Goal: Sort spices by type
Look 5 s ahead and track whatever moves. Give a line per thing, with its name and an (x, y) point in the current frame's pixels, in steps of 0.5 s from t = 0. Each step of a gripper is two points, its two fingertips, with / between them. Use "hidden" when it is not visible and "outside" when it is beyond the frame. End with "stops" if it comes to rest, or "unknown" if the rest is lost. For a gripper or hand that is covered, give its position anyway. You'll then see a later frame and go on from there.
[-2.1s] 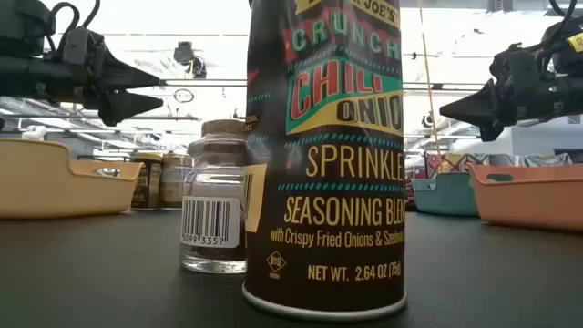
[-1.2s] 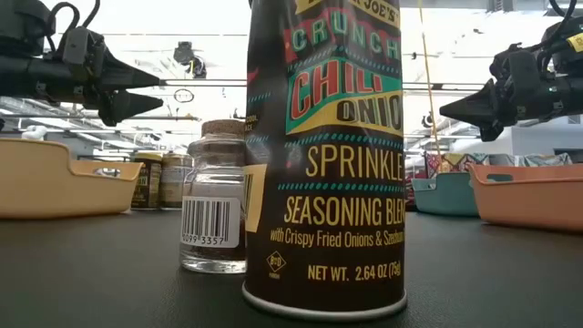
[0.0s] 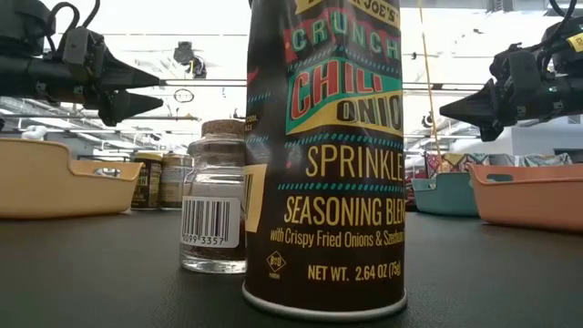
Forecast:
left gripper: (163, 103)/(161, 82) (163, 106)/(160, 77) (154, 85)/(158, 60) (158, 68)/(166, 45) (191, 62)/(196, 37) (224, 56)/(227, 29) (241, 65)/(246, 39) (251, 80)/(261, 55) (262, 94)/(276, 72) (264, 109)/(279, 91) (265, 124)/(282, 111)
right gripper: (439, 111)/(441, 108) (439, 111)/(441, 108) (441, 90)/(442, 85) (433, 73)/(435, 66) (408, 68)/(410, 60) (382, 63)/(384, 54) (373, 53)/(375, 45) (370, 42)/(371, 34) (366, 30)/(368, 23) (370, 29)/(372, 22) (375, 28)/(377, 21)

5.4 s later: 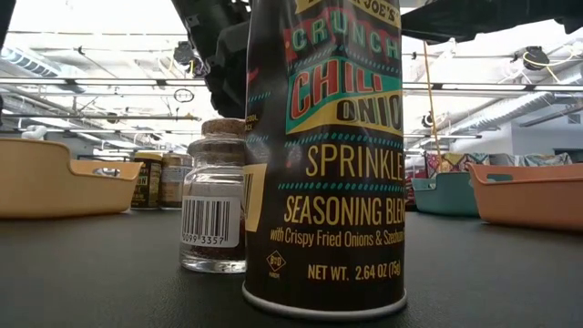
black seasoning can with yellow lid: hidden hidden (163, 84) (137, 114) (104, 151) (107, 161) (110, 171) stops
left gripper: (266, 137)/(284, 128) (263, 134)/(280, 128) (189, 85)/(181, 78) (148, 105)/(132, 99) (118, 146)/(102, 140) (122, 155)/(104, 149) (125, 164)/(107, 157) (124, 161)/(113, 155) (147, 95)/(161, 87) outside outside
right gripper: (379, 27)/(381, 21) (379, 27)/(381, 21) (379, 27)/(381, 21) (379, 27)/(381, 21) (379, 27)/(381, 21) (379, 27)/(381, 21) (379, 27)/(381, 21) (379, 27)/(381, 21) (377, 26)/(379, 20) (370, 24)/(372, 17) (366, 20)/(368, 14)

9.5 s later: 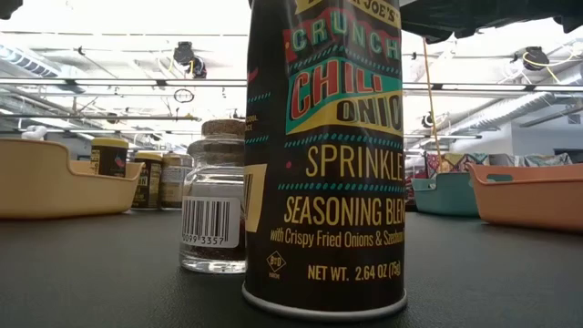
black seasoning can with yellow lid: hidden hidden hidden hidden (62, 48) (111, 85) (121, 92) (86, 108) (55, 138) (48, 156) (64, 160)
left gripper: outside outside outside outside outside (123, 62)/(105, 62) (119, 60)/(113, 61) (83, 74)/(94, 78) (52, 104)/(71, 108) (47, 127)/(66, 126) (64, 134)/(77, 130)
right gripper: (364, 17)/(366, 11) (364, 17)/(366, 11) (364, 17)/(366, 11) (364, 18)/(366, 11) (366, 19)/(367, 13) (372, 25)/(374, 19) (377, 29)/(379, 22) (385, 37)/(387, 31) (390, 43)/(392, 37) stops

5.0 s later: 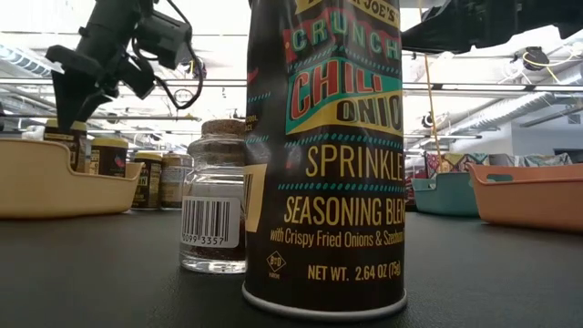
black seasoning can with yellow lid: (64, 160) (70, 166) (77, 171) stops
left gripper: (64, 134)/(77, 130) (72, 135)/(84, 134) (81, 136)/(91, 138) (92, 122)/(100, 126) (139, 86)/(137, 84) (208, 34)/(182, 26) (188, 69)/(200, 58) (155, 107)/(171, 104) (192, 73)/(199, 59) (229, 39)/(227, 14) (271, 2)/(268, 0)

